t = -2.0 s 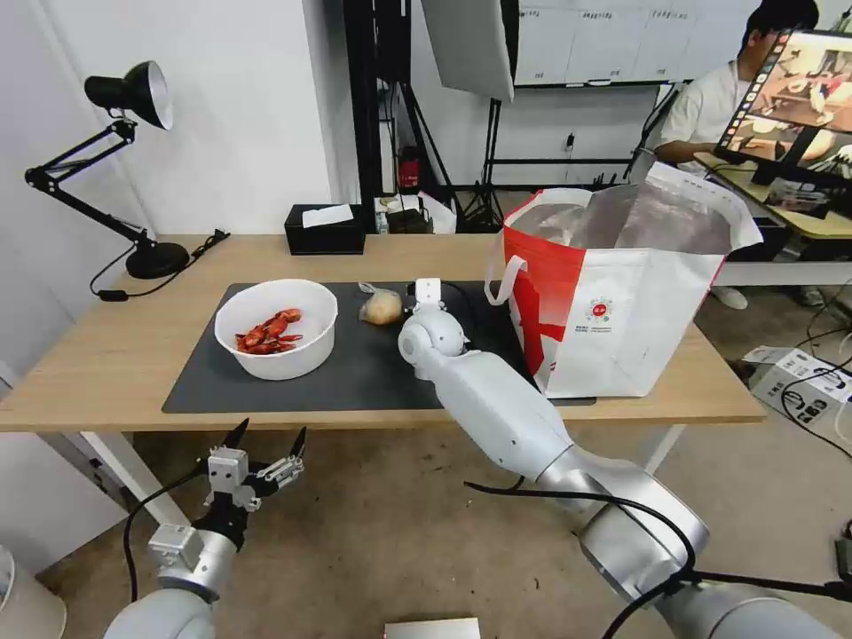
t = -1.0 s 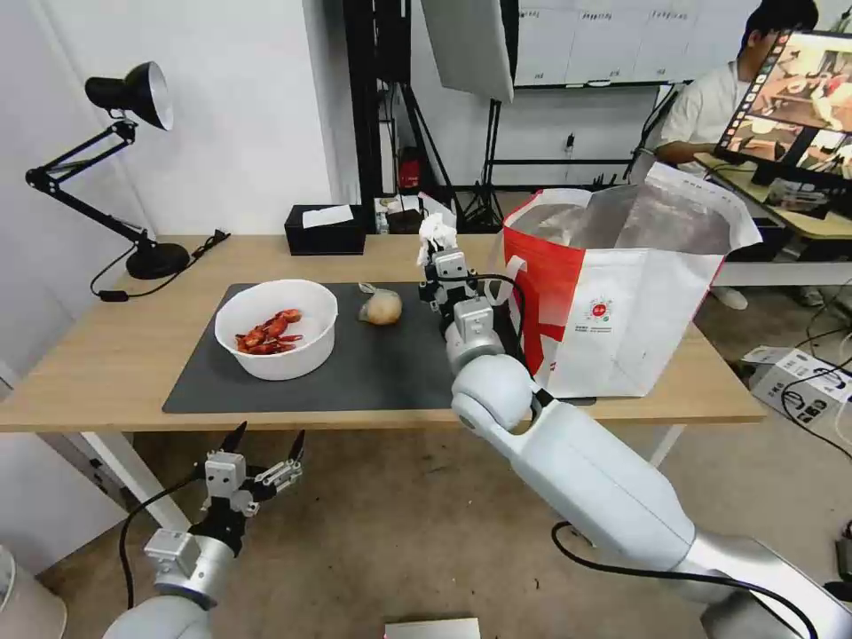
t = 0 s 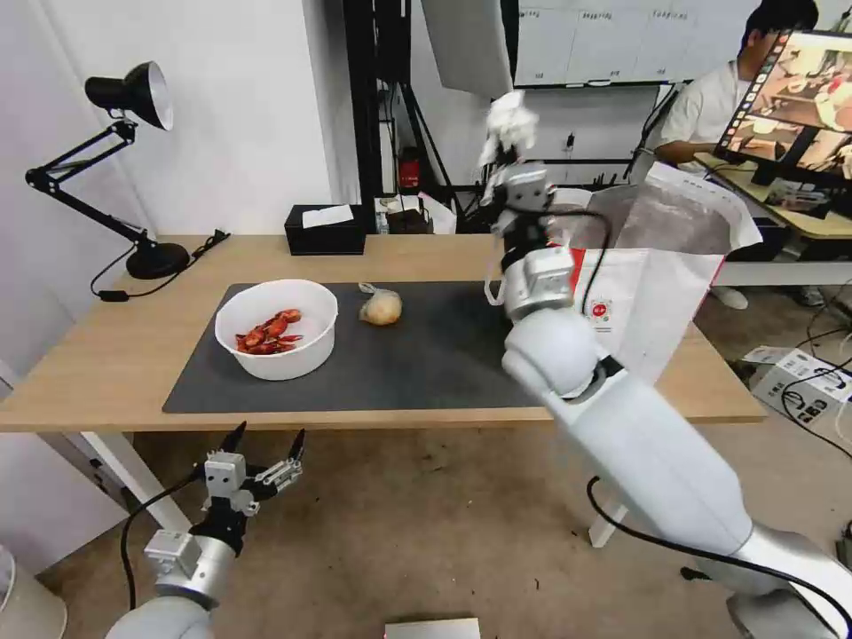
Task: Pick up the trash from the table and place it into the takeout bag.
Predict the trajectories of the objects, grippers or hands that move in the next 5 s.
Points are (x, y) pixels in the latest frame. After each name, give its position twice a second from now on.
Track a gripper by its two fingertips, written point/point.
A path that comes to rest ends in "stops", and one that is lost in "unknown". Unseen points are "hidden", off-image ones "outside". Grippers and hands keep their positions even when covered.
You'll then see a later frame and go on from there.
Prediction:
crumpled white tissue: (509, 125) (599, 131) (608, 165) (592, 172) hidden hidden hidden hidden hidden hidden hidden
robot's right gripper: (514, 128)/(513, 128) (618, 139)/(618, 139) (609, 175)/(600, 175) (614, 181)/(569, 179) (620, 195)/(551, 190) (566, 192)/(500, 194) (531, 282)/(473, 308) (531, 400)/(477, 421) (533, 430)/(479, 449) (528, 439)/(474, 457) (509, 388)/(454, 410)

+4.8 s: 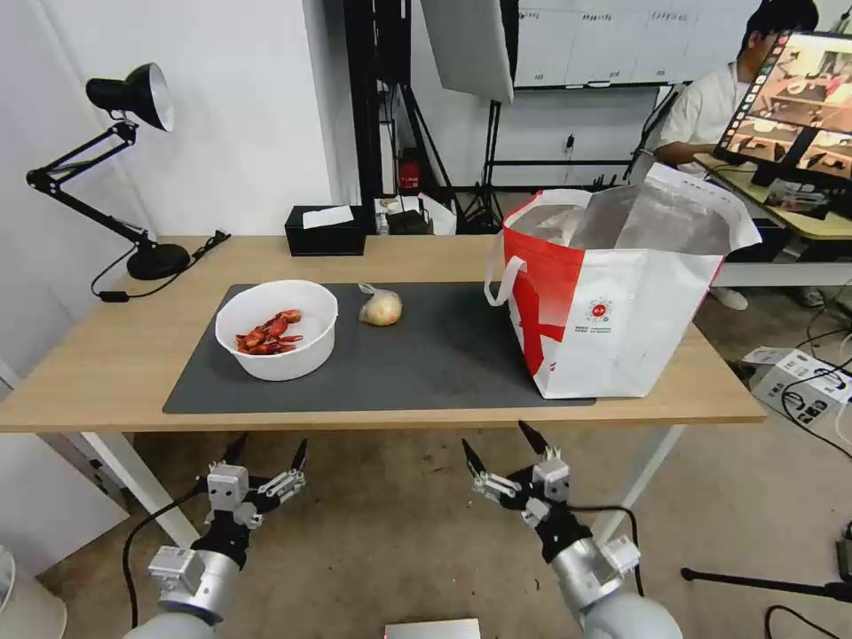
robot's right gripper: (520, 426)/(466, 445) (478, 348)/(424, 374) (429, 299)/(374, 322) (431, 258)/(379, 270) (416, 257)/(368, 268) (409, 266)/(368, 286) (406, 281)/(368, 306) (403, 286)/(367, 312) (403, 298)/(368, 323) (402, 296)/(367, 321) (395, 300)/(373, 315)

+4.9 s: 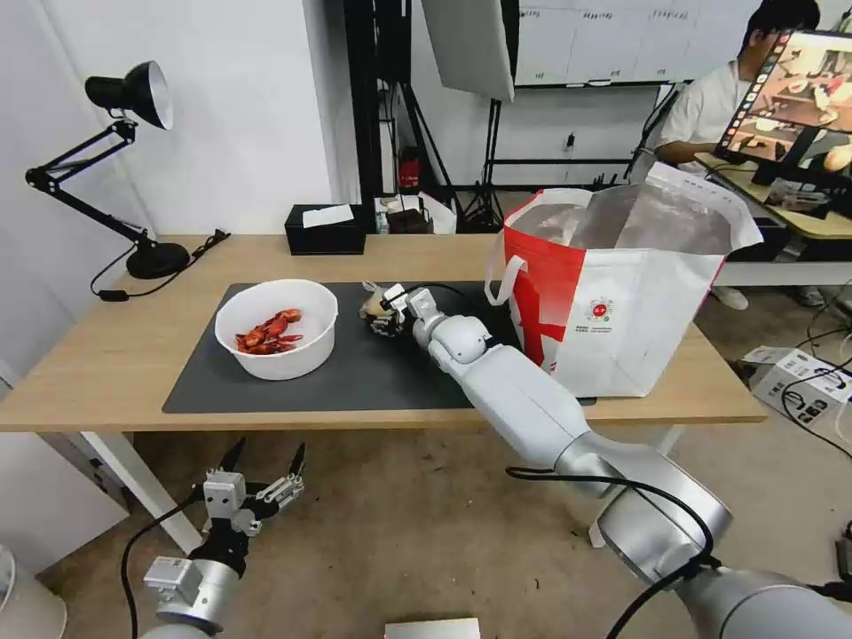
small knotted bag of food: (381, 305) (396, 295) (415, 281) (455, 250) (503, 201) (579, 182) hidden hidden hidden hidden hidden
robot's right gripper: (396, 299)/(370, 317) (396, 299)/(389, 303) (418, 278)/(414, 280) (457, 253)/(453, 255) (511, 195)/(506, 197) (597, 175)/(591, 176) (611, 200)/(576, 202) (635, 199)/(561, 204) (631, 197)/(557, 201) (559, 230)/(494, 240) (553, 300)/(491, 319)

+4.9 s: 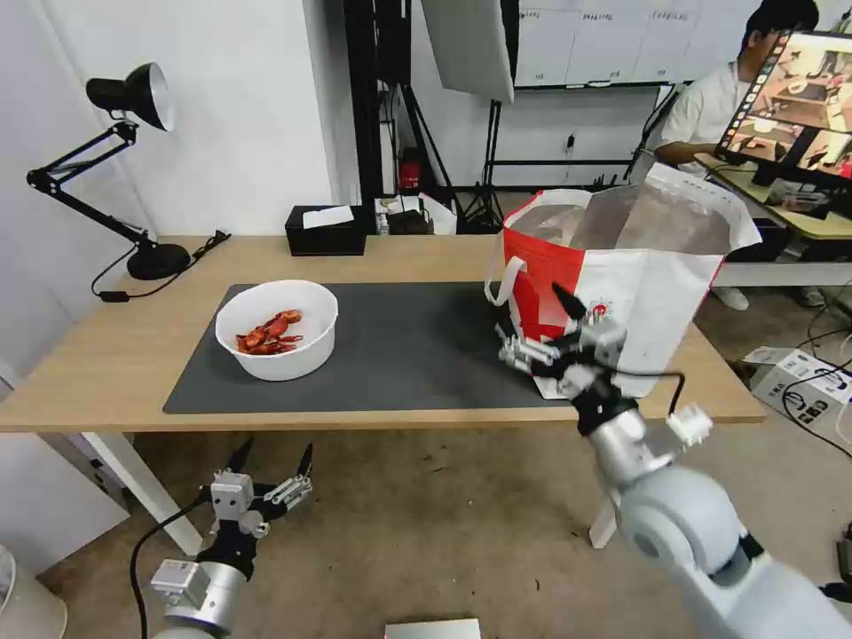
robot's left gripper: (250, 442)/(312, 446) (252, 442)/(313, 446) (251, 441)/(313, 446) (252, 441)/(313, 446) (240, 414)/(303, 420) (189, 344)/(256, 349) (177, 304)/(238, 312) (195, 313)/(246, 314) (204, 321)/(254, 318) (209, 322)/(259, 315) (223, 326)/(261, 320)
robot's right gripper: (554, 285)/(491, 303) (554, 364)/(494, 381) (552, 432)/(494, 441) (552, 447)/(493, 455) stops

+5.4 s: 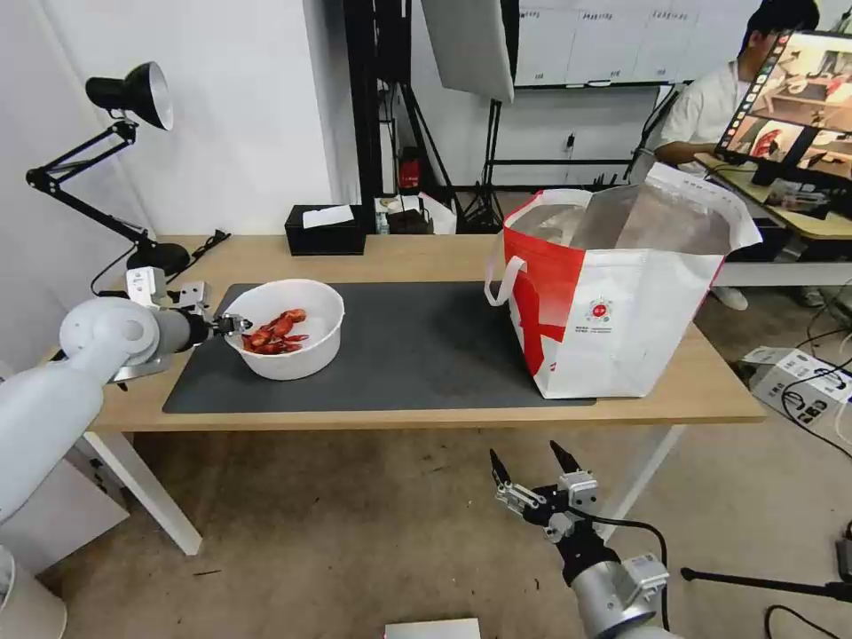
white bowl with crayfish shells: (284, 329) (292, 335) (311, 310) (387, 221) (478, 159) (547, 152) (588, 165) (608, 185) (616, 214) (622, 242) (575, 284)
robot's left gripper: (235, 325)/(250, 323) (246, 328)/(246, 328) (265, 288)/(265, 288) (331, 213)/(331, 213) (404, 123)/(404, 123) (486, 117)/(486, 117) (530, 141)/(530, 141) (548, 147)/(548, 147) (562, 177)/(562, 177) (571, 209)/(574, 210) (561, 213)/(596, 218)

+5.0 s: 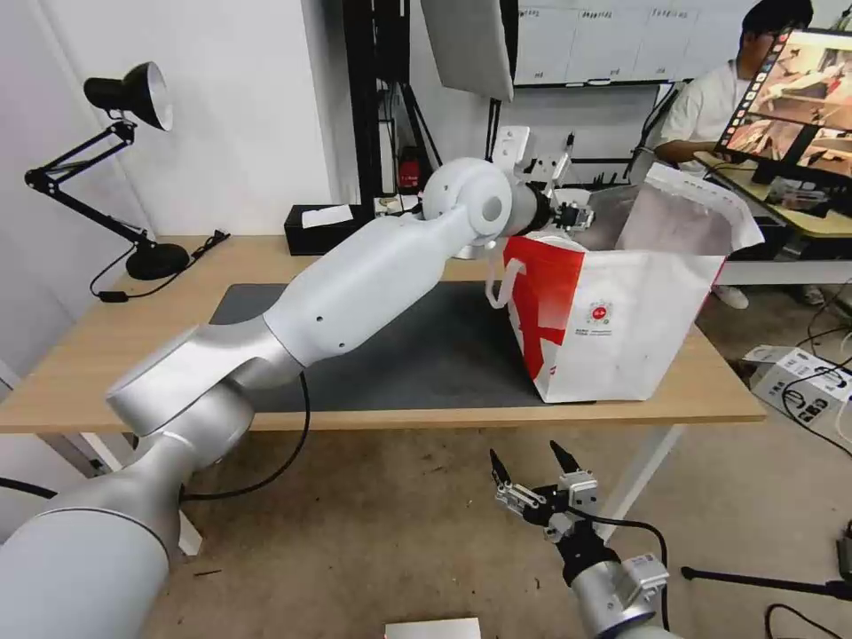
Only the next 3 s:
robot's left gripper: (561, 213)/(596, 218) (480, 180)/(539, 184) (388, 228)/(439, 230) (336, 255)/(386, 255) (258, 310)/(308, 309) (201, 389)/(260, 394) (187, 430)/(250, 432)

